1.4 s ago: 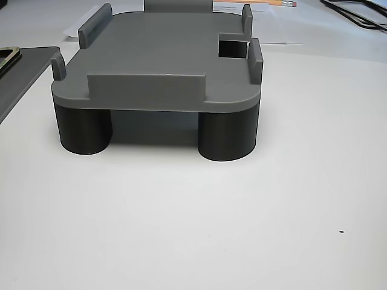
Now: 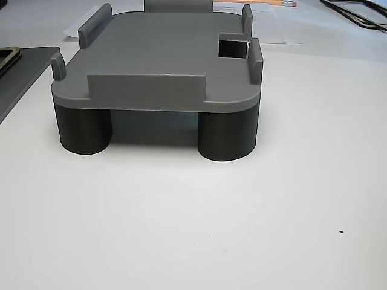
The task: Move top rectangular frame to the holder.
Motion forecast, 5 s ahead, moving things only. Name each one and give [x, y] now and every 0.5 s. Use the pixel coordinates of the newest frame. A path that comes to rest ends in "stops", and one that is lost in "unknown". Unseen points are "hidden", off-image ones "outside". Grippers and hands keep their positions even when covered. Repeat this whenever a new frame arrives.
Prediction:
black rectangular frame with tan tape: [6, 58] [6, 58] [6, 58] [6, 58] [6, 58] [7, 53] [11, 28] hidden hidden hidden [172, 13]

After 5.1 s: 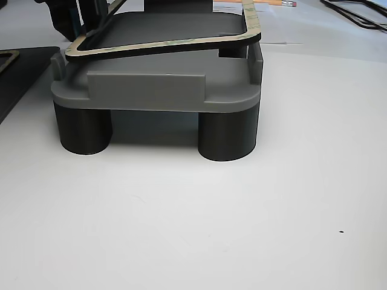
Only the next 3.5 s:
black rectangular frame with tan tape: [172, 13] [170, 18] [168, 25] [166, 34] [165, 43] stops

